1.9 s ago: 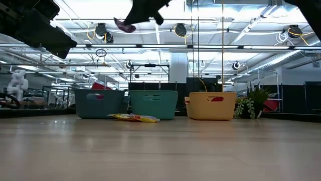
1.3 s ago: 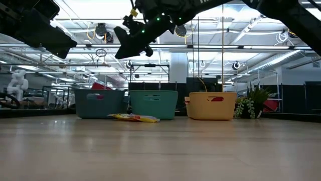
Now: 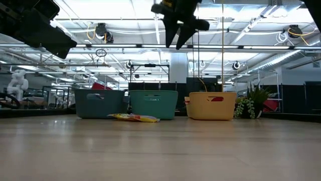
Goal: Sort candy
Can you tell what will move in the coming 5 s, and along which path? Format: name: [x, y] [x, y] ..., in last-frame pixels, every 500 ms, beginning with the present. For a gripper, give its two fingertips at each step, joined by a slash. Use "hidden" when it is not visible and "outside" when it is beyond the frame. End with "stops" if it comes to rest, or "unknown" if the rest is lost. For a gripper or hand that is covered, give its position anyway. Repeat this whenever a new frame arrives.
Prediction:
yellow Sour Patch candy packet: [140, 118] [140, 118] [140, 118] [140, 118] [140, 118] [140, 118] [140, 118] [140, 118] [141, 118] [144, 115] [136, 100]
yellow Sour Patch candy packet: [126, 117] [126, 117] [126, 117] [126, 117] [126, 117] [126, 117] [126, 117] [126, 117] [127, 117] [129, 115] [122, 99]
robot's left gripper: [76, 44]/[69, 40] [76, 43]/[70, 39] [81, 41]/[76, 36] [84, 55]/[80, 46] [89, 53]/[87, 39] [116, 46]/[122, 37] [135, 53]/[146, 46] [129, 83]/[145, 75] [130, 116]/[147, 112] [125, 126]/[137, 125] [125, 106]/[126, 106]
robot's right gripper: [168, 48]/[177, 50] [176, 35]/[188, 38] [189, 19]/[200, 25] [212, 33]/[221, 41] [269, 58]/[268, 64] [264, 82]/[258, 85] [264, 72]/[257, 78] [264, 51]/[257, 59] [268, 50]/[259, 59] stops

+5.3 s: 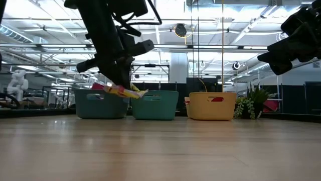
yellow Sour Patch candy packet: [132, 92] [135, 93] [136, 100] [146, 85] [154, 66] hidden hidden hidden hidden hidden hidden
yellow Sour Patch candy packet: [118, 90] [121, 94] [124, 110] [125, 118] stops
robot's left gripper: [128, 90]/[128, 90] [131, 89]/[134, 89] [131, 90]/[134, 89] [134, 87]/[134, 87] [147, 40]/[147, 40] [155, 46]/[156, 46] [151, 58]/[153, 55] [144, 51]/[147, 48] [136, 32]/[141, 28] [137, 34]/[141, 31] [127, 45]/[133, 42]
robot's right gripper: [268, 50]/[259, 59] [268, 50]/[259, 58] [268, 50]/[259, 58] [268, 50]/[259, 58] [268, 50]/[259, 58] [267, 49]/[259, 59] [265, 43]/[257, 54] [266, 44]/[258, 55] stops

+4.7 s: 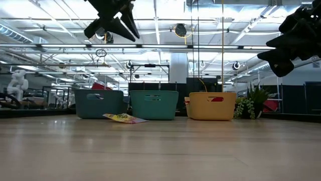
yellow Sour Patch candy packet: [125, 118] [125, 118] [125, 118] [125, 118] [131, 118] [151, 100] [168, 75] [167, 68] [155, 77] hidden hidden
robot's left gripper: [135, 38]/[139, 35] [127, 46]/[135, 42] [140, 48]/[148, 42] [142, 87]/[151, 85] [135, 134]/[144, 135] [159, 87]/[160, 87] [176, 54]/[176, 54] [167, 54]/[167, 54] [154, 63]/[157, 63] [150, 65]/[153, 66] [144, 33]/[146, 31]
robot's right gripper: [266, 46]/[258, 57] [266, 46]/[258, 57] [266, 46]/[258, 57] [268, 46]/[260, 57] [268, 46]/[260, 57] [268, 46]/[260, 57] [268, 47]/[260, 57] [268, 48]/[260, 59] [266, 48]/[259, 59] [261, 51]/[255, 61] [260, 50]/[256, 62]

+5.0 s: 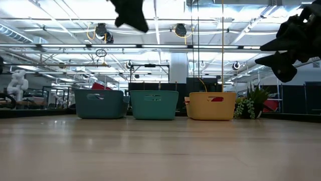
robot's left gripper: [144, 33]/[146, 31] [126, 17]/[125, 12] [99, 29]/[96, 24] [88, 34]/[84, 29] [86, 50]/[84, 47] [86, 54]/[84, 51] stops
robot's right gripper: [260, 50]/[256, 62] [260, 50]/[256, 62] [259, 44]/[254, 56] [258, 38]/[254, 51] [260, 39]/[255, 52] [257, 44]/[253, 56] [258, 55]/[254, 65] [254, 56]/[250, 61] [256, 42]/[249, 49] stops

